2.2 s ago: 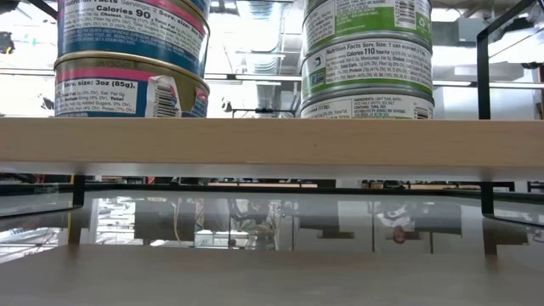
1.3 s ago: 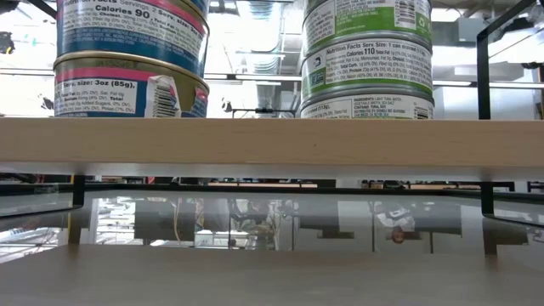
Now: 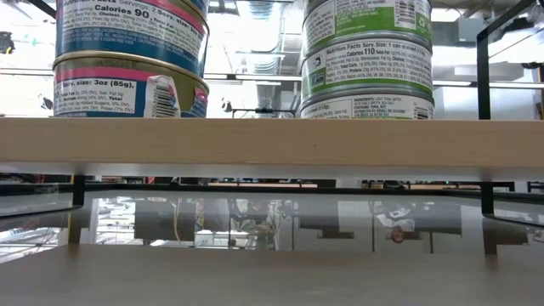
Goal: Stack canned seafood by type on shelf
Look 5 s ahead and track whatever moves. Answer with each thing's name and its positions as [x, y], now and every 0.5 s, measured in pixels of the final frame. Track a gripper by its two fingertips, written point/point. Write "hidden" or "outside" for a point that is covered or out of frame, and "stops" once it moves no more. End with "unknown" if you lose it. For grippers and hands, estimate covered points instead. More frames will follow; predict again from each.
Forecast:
right gripper: outside outside outside outside outside outside outside outside outside [387, 55]/[412, 72] [387, 73]/[412, 90]

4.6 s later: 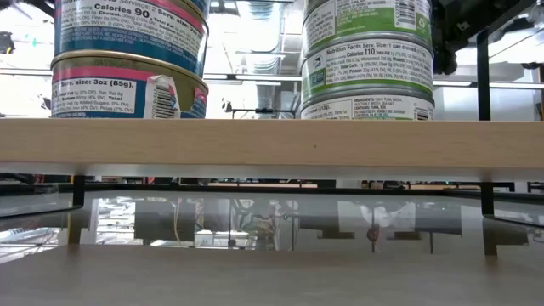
left gripper: outside [116, 31]/[90, 43] [121, 52]/[95, 65] [123, 68]/[98, 80] [123, 73]/[100, 86] [123, 76]/[102, 89] [123, 77]/[102, 90] [123, 78]/[102, 92] [125, 81]/[105, 95] [126, 83]/[108, 98] [128, 85]/[110, 100]
right gripper: [387, 55]/[412, 72] [387, 79]/[412, 96] [384, 94]/[406, 111] [377, 104]/[397, 121] [377, 109]/[394, 126] [395, 109]/[407, 126] [403, 105]/[410, 123] [398, 99]/[403, 117] stops

